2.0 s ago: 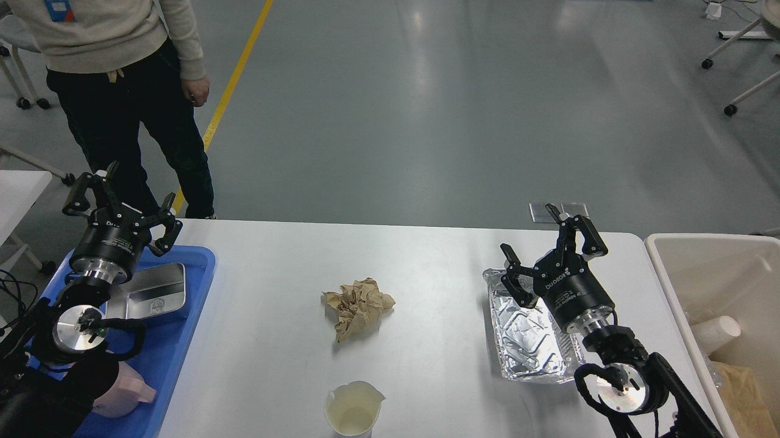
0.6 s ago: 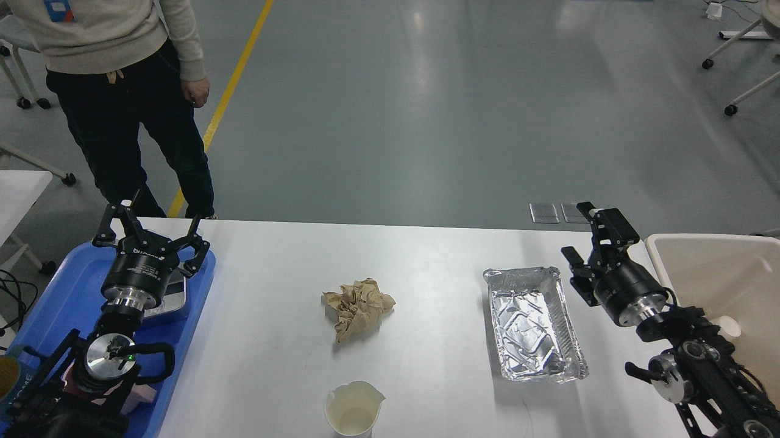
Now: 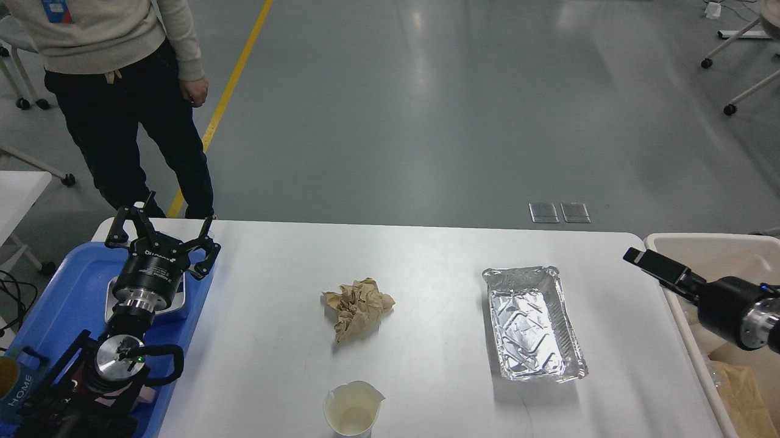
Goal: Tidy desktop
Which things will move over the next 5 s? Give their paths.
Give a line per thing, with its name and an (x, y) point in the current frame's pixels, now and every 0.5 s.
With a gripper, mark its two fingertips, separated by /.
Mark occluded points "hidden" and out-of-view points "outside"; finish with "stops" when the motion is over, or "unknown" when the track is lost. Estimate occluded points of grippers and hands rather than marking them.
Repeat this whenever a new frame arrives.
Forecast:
aluminium foil tray: (533, 324) (533, 324) (533, 324) (533, 324) (533, 324) (533, 324) (533, 324) (533, 324) (532, 319) (521, 317) (533, 308)
robot's left gripper: (159, 193)/(210, 216) (161, 193)/(211, 217) (161, 194)/(211, 217) (168, 202)/(216, 226) (177, 215)/(222, 242) (183, 218)/(227, 245) (188, 225)/(231, 253) (190, 225)/(232, 253) (190, 228)/(232, 256) (190, 228)/(233, 256) (196, 232)/(237, 261)
robot's right gripper: (632, 247)/(668, 269) (733, 242)/outside (744, 258)/outside (645, 300)/(686, 325) (567, 343)/(592, 379) (542, 351)/(558, 394) (536, 351)/(549, 394) (542, 344)/(554, 384) (539, 350)/(544, 367) (541, 359)/(541, 359) (546, 352)/(546, 352)

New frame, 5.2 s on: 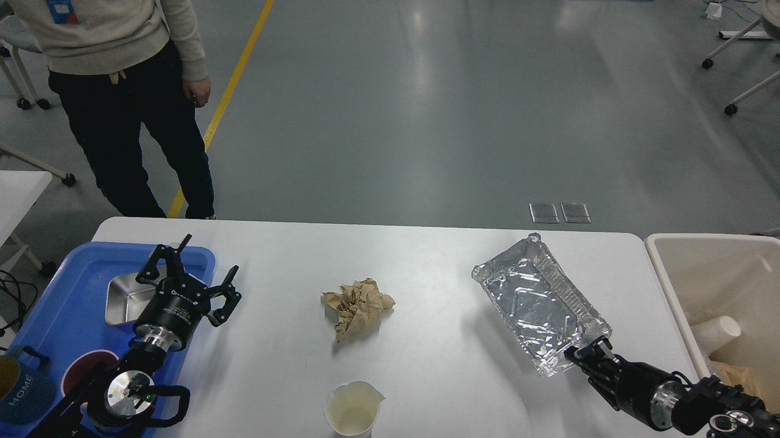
aluminium foil tray: (541, 303) (599, 305) (561, 285) (487, 289) (415, 303) (395, 303) stops
robot's left gripper: (194, 237)/(236, 265) (197, 238)/(238, 266) (198, 238)/(238, 267) (197, 239)/(237, 268) (189, 241)/(229, 271) (182, 232)/(220, 263) (164, 208)/(183, 251) (90, 205)/(82, 251) (97, 232)/(74, 272) (193, 265)/(165, 292) (320, 353)/(286, 361)
robot's right gripper: (565, 346)/(565, 346) (643, 338)/(643, 338) (614, 320)/(614, 320) (536, 308)/(536, 308) (464, 313)/(464, 313) (450, 310)/(450, 310) (447, 309)/(447, 309) (451, 307)/(451, 307) (451, 307)/(451, 307) (443, 308)/(443, 308) (443, 305)/(443, 305)

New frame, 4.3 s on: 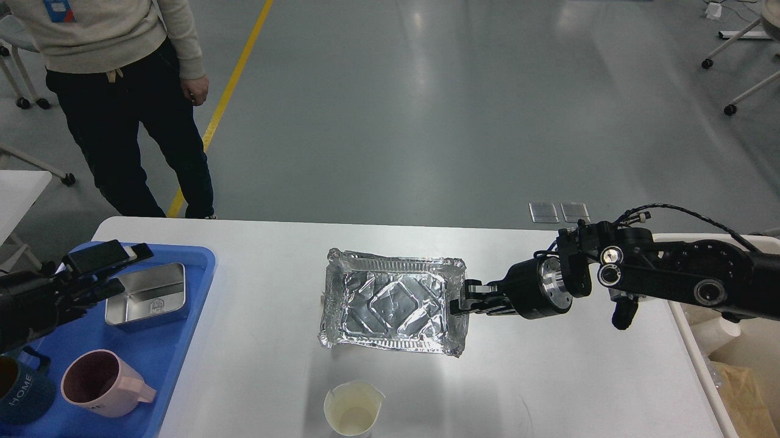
white paper cup: (353, 412) (353, 412) (353, 412) (353, 412) (358, 424) (360, 432) (353, 409) (338, 368) (343, 306) (361, 280) (388, 294)
robot's left gripper: (146, 247)/(118, 279) (276, 314)/(244, 329) (338, 385)/(303, 388) (348, 400)/(321, 398) (342, 421)/(334, 420) (336, 426)/(336, 426) (336, 399)/(336, 399) (308, 358)/(308, 358) (316, 299)/(316, 299) (330, 266)/(330, 266) (354, 285)/(354, 285)

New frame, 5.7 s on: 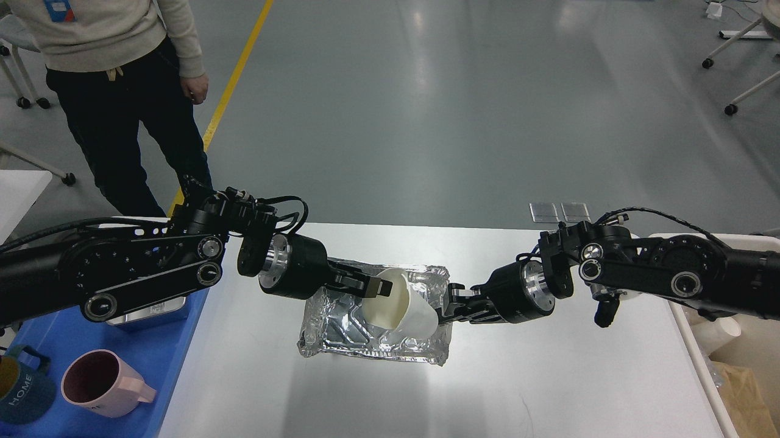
aluminium foil tray: (375, 314) (375, 315) (370, 315) (370, 318) (373, 318) (375, 318) (379, 313) (384, 309) (394, 308) (401, 302) (400, 301)
white paper cup: (400, 305) (383, 310) (377, 314) (359, 331) (361, 333) (363, 333) (367, 329) (372, 325) (381, 321) (388, 315) (388, 315)
robot's left gripper: (397, 287)/(380, 281) (392, 272)/(374, 268) (417, 242)/(398, 243) (391, 230)/(368, 233) (264, 204)/(231, 218) (140, 192)/(101, 213) (79, 217)/(42, 247) (166, 235)/(132, 261) (288, 277)/(256, 295) (342, 299)/(308, 309) (369, 315)/(338, 317)
robot's right gripper: (430, 316)/(430, 316) (430, 319)/(430, 319) (425, 320)/(425, 320) (426, 319)/(426, 319) (428, 323)/(428, 323) (430, 324)/(430, 324) (434, 321)/(434, 321) (436, 317)/(436, 317) (448, 315)/(448, 315) (455, 312)/(455, 312) (453, 310)/(453, 310)

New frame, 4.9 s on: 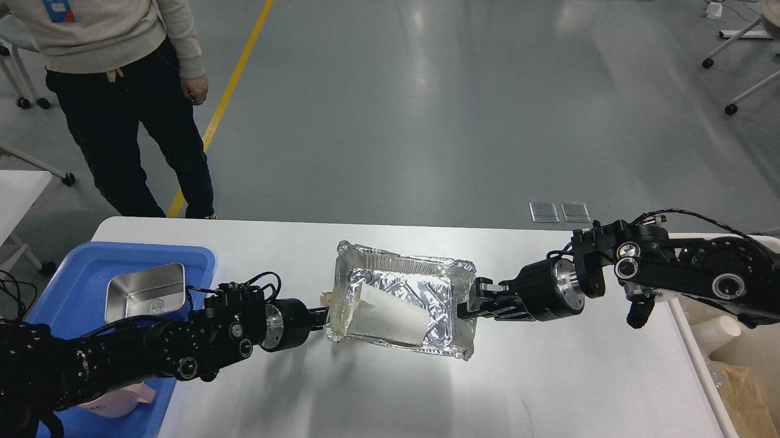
white paper cup: (389, 315) (385, 316) (384, 316) (386, 315) (383, 319) (384, 319) (378, 327) (380, 326) (384, 325) stops
crumpled brown paper: (357, 308) (357, 308) (346, 309) (295, 291) (237, 249) (279, 192) (395, 180) (419, 236) (395, 281) (402, 288) (411, 289)
robot's left gripper: (364, 310)/(330, 315) (361, 327)/(352, 327) (361, 331)/(361, 331) (310, 313)/(310, 313) (237, 265)/(237, 265) (278, 212)/(278, 212) (400, 206)/(400, 206) (420, 262)/(420, 262) (394, 307)/(393, 307) (416, 305)/(389, 292) (436, 206)/(401, 213)

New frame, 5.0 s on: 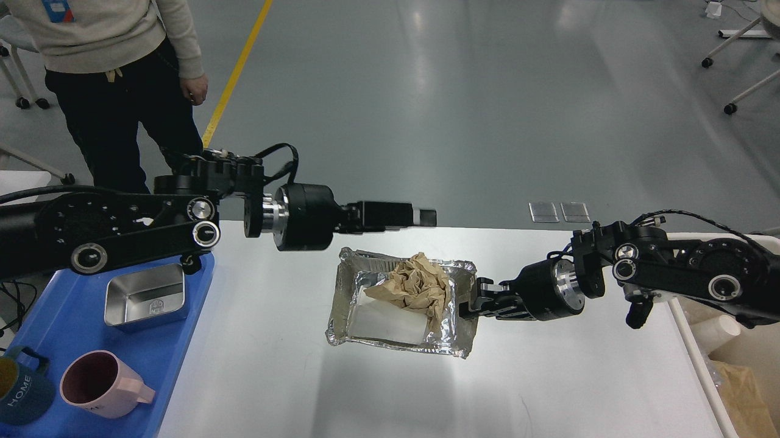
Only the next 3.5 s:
aluminium foil tray: (402, 303) (424, 284) (474, 275) (606, 246) (713, 258) (765, 307) (725, 327) hidden
white paper cup: (389, 320) (408, 295) (453, 281) (577, 242) (688, 245) (758, 282) hidden hidden
crumpled brown paper: (412, 288) (464, 290) (512, 284) (634, 264) (731, 281) (772, 335) (733, 349) hidden
robot's left gripper: (428, 183)/(395, 197) (229, 82)/(244, 129) (159, 139)/(204, 175) (138, 174)/(187, 203) (143, 201)/(190, 228) (145, 205)/(191, 232) (144, 196)/(190, 224) (143, 195)/(189, 223)
robot's right gripper: (458, 309)/(458, 309) (474, 296)/(474, 296) (529, 290)/(529, 290) (643, 279)/(643, 279) (736, 301)/(736, 301) outside outside (627, 162)/(598, 202)

